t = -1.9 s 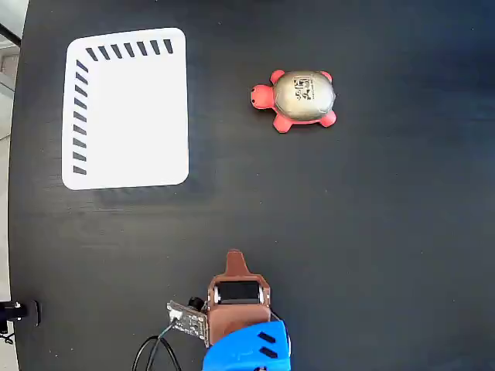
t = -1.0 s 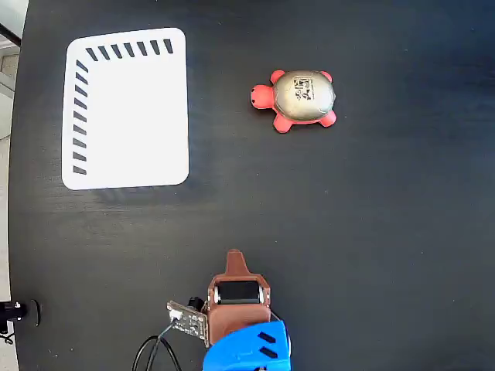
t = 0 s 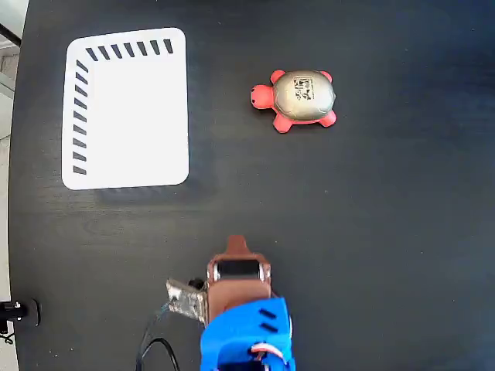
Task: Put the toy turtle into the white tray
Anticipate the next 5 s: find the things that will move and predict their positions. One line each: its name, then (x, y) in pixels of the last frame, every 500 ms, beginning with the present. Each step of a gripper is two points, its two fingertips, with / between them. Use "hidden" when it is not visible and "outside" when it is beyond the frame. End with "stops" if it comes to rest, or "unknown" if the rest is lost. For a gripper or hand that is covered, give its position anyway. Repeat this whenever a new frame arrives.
red toy turtle with gold shell: (296, 100) (296, 100) (296, 100) (296, 100) (296, 100) (296, 100) (296, 100) (297, 101) (302, 97) (274, 91) (178, 100)
brown gripper on blue arm: (236, 236)/(237, 247) (280, 172)/(279, 184) (295, 125)/(292, 152) (311, 74)/(305, 127) (310, 48)/(303, 126) (306, 56)/(299, 127) (305, 65)/(298, 125) (305, 72)/(298, 124) (310, 70)/(303, 120) (284, 58)/(280, 116) (179, 66)/(191, 122)

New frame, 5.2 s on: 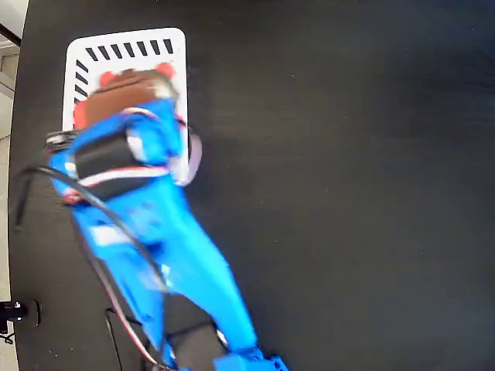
red toy turtle with gold shell: (131, 106) (128, 109) (124, 113) (123, 115) (129, 108) (135, 101) stops
brown gripper on blue arm: (127, 72)/(147, 125) (122, 79)/(143, 129) (118, 86)/(138, 133) (114, 91)/(135, 136) (111, 86)/(135, 135) (107, 82)/(135, 135) (129, 96)/(150, 153) (185, 149)/(195, 199) (217, 199)/(222, 235) (224, 225)/(227, 248) (230, 250)/(231, 260)

